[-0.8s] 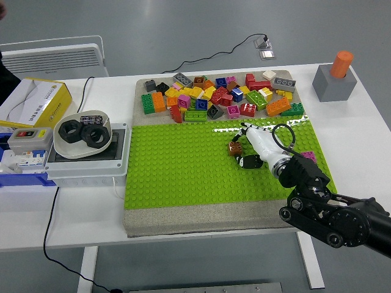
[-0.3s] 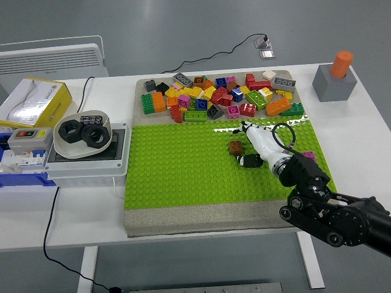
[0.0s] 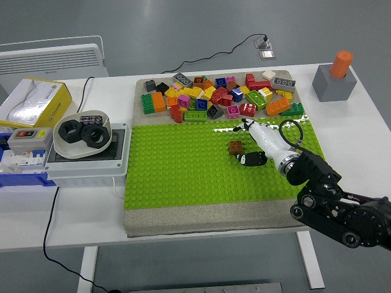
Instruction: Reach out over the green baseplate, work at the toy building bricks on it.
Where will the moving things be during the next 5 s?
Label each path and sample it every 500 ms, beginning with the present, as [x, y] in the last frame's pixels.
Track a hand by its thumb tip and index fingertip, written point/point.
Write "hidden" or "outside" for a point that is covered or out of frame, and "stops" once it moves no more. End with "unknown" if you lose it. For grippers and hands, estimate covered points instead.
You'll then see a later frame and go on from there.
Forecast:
white and black robot hand: [235, 154]/[233, 131] [229, 152]/[234, 136] [228, 153]/[236, 142] [229, 154]/[237, 145] [232, 145]/[239, 136] [249, 130]/[255, 121] [270, 123]/[277, 110] [269, 125]/[276, 109] [269, 127]/[276, 106] [287, 140]/[288, 116] [311, 158]/[304, 137]

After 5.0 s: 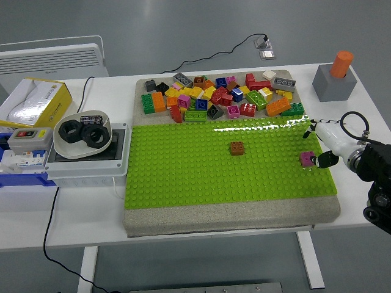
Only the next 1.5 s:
robot's right hand: [309, 143] [312, 150] stops

